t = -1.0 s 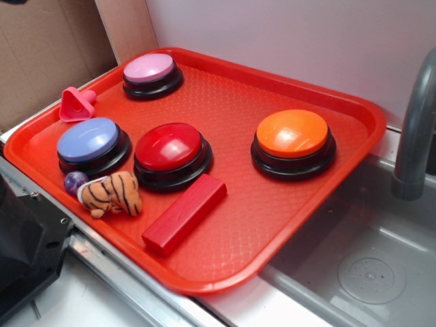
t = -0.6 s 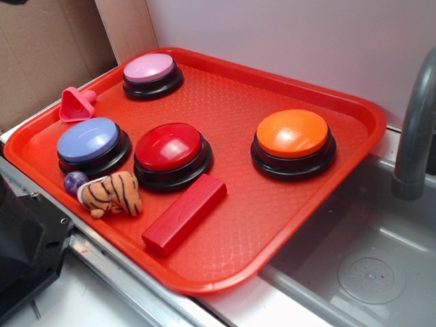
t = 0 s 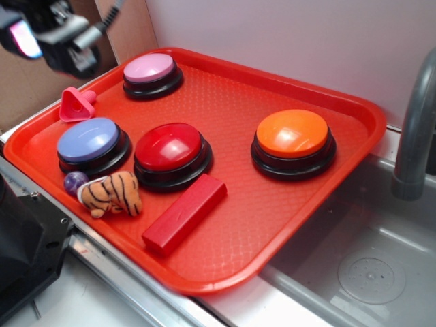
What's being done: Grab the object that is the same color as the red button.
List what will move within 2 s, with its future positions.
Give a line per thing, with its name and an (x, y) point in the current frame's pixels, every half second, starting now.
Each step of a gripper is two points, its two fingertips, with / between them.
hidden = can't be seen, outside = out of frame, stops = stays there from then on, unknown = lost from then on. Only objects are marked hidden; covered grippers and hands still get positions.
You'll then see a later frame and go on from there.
red rectangular block: (185, 214) (185, 214) (185, 214) (181, 200) (178, 186)
robot's right gripper: (40, 54)/(80, 66) (104, 127)/(155, 137) (151, 193)/(202, 204) (167, 221)/(215, 231) (169, 214)/(203, 223)

